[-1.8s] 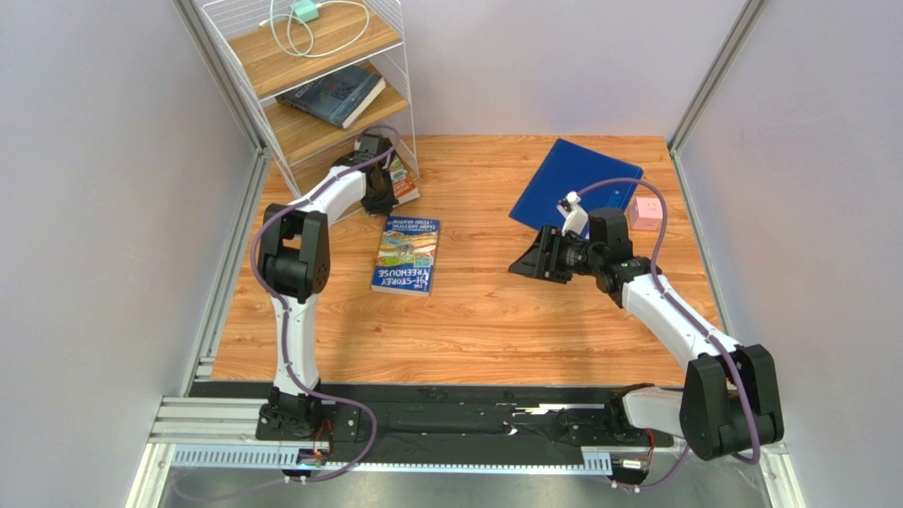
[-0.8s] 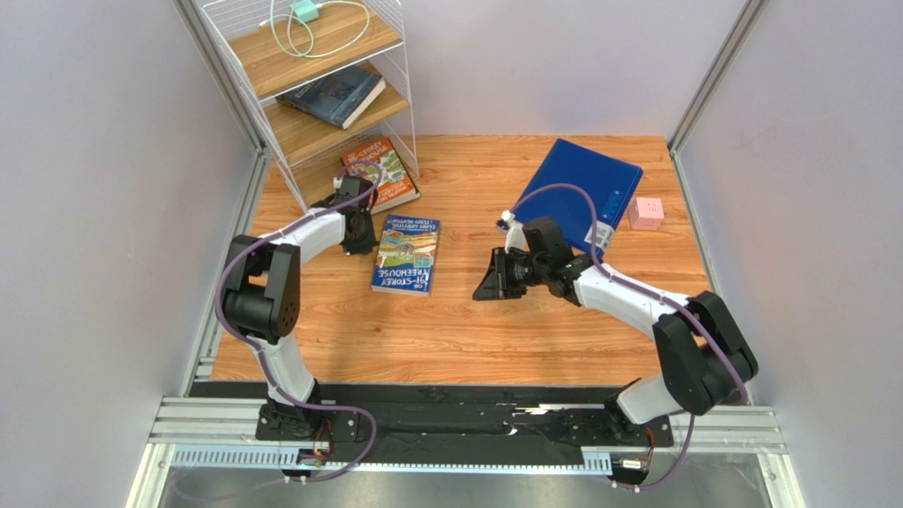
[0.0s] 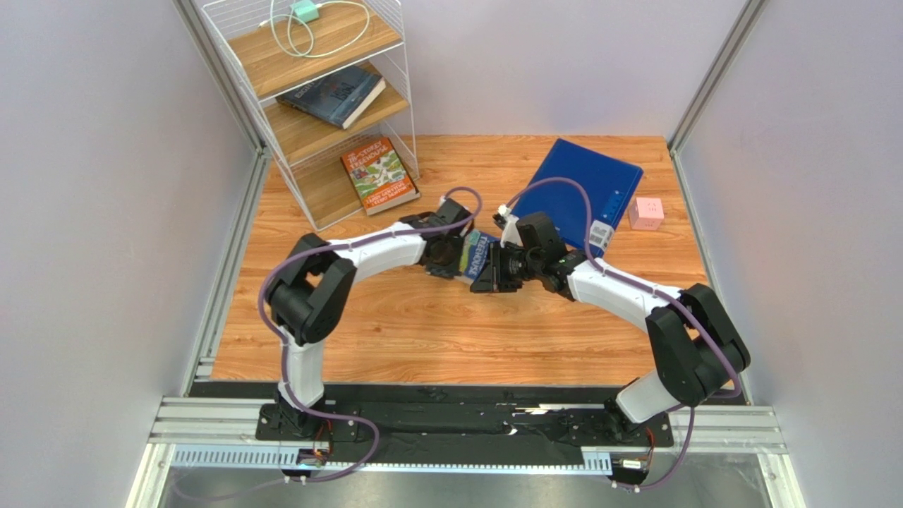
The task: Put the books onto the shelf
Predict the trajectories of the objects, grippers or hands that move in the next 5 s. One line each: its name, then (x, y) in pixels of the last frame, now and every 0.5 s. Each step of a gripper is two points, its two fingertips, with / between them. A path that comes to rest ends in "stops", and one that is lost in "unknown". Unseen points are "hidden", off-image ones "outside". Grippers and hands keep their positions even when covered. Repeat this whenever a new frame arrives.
robot's left gripper: (451, 277)/(451, 277) (438, 239)/(438, 239) (440, 198)/(440, 198) (447, 223)/(447, 223) (461, 277)/(461, 277) (430, 261)/(430, 261) (420, 280)/(420, 280) (426, 280)/(426, 280) (428, 281)/(428, 281) stops
robot's right gripper: (471, 289)/(473, 289) (476, 291)/(476, 291) (465, 290)/(465, 290) (480, 284)/(480, 284) (497, 274)/(497, 274) (510, 267)/(515, 268) (480, 266)/(494, 270) (471, 274)/(483, 277) (468, 266)/(480, 269) (466, 265)/(475, 268) (463, 264)/(464, 264)

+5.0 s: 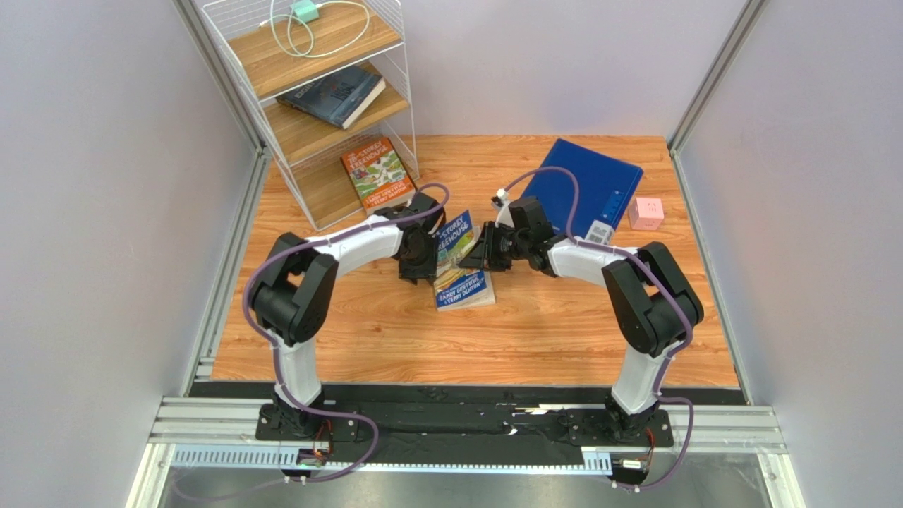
blue Treehouse paperback book: (459, 260) (442, 242) (437, 219) (437, 208) (435, 202) (414, 203) (396, 201) (403, 178) (397, 169) (392, 174) (392, 183)
robot's left gripper: (419, 283)/(434, 283) (400, 263)/(430, 258) (408, 250)/(431, 245) (419, 251)/(430, 248) (424, 245)/(427, 244) (401, 246)/(405, 243) (390, 230)/(392, 227) (394, 206)/(395, 203) (391, 191)/(393, 187) (385, 198)/(388, 192) (376, 214)/(383, 201)
robot's right gripper: (463, 266)/(464, 266) (450, 258)/(452, 258) (447, 223)/(448, 223) (446, 217)/(447, 217) (446, 210)/(449, 211) (449, 217)/(461, 219) (453, 219)/(466, 221) (455, 223)/(467, 224) (456, 228)/(469, 229) (456, 237)/(468, 239) (458, 246)/(470, 248)

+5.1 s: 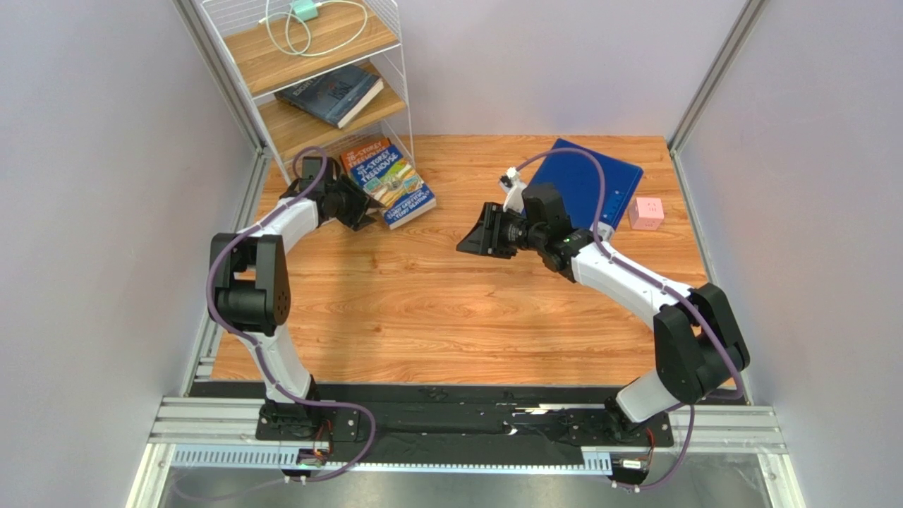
blue Treehouse paperback book: (392, 186) (392, 186) (392, 186) (389, 183) (381, 175) stops
robot's left gripper: (375, 218)/(382, 205) (388, 221)/(388, 221) (419, 237)/(419, 237) (413, 214)/(413, 214) (391, 214)/(391, 214) (400, 212)/(400, 212) (402, 213)/(402, 213) (398, 211)/(398, 211) (390, 187)/(390, 187) (407, 194)/(407, 194) (411, 212)/(411, 212)

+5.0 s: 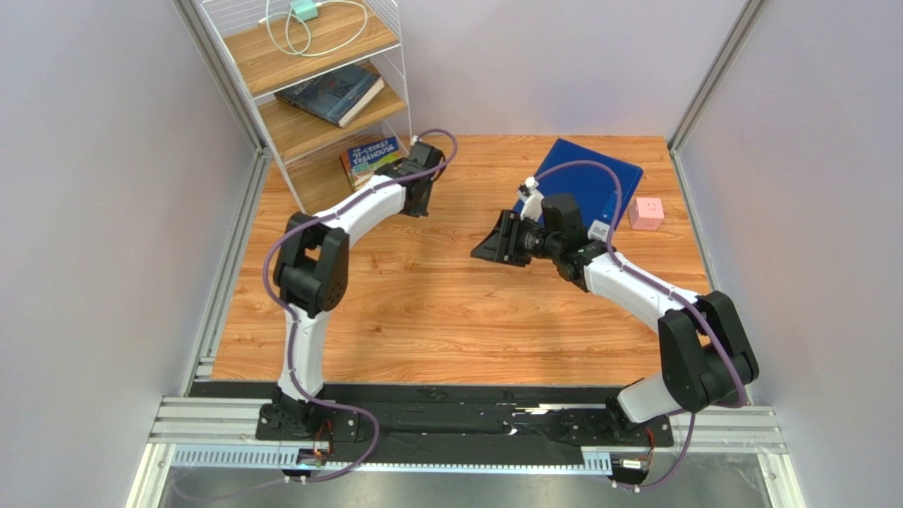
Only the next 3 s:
robot's left gripper: (411, 212)/(411, 212) (403, 214)/(403, 214) (403, 211)/(403, 211) (397, 186)/(397, 186) (402, 199)/(402, 199) (407, 233)/(426, 239) (381, 278)/(416, 286)
robot's right gripper: (472, 253)/(485, 255) (472, 253)/(485, 255) (472, 253)/(485, 255) (472, 257)/(484, 260) (471, 257)/(483, 260) (483, 258)/(498, 261) (506, 277)/(539, 279)

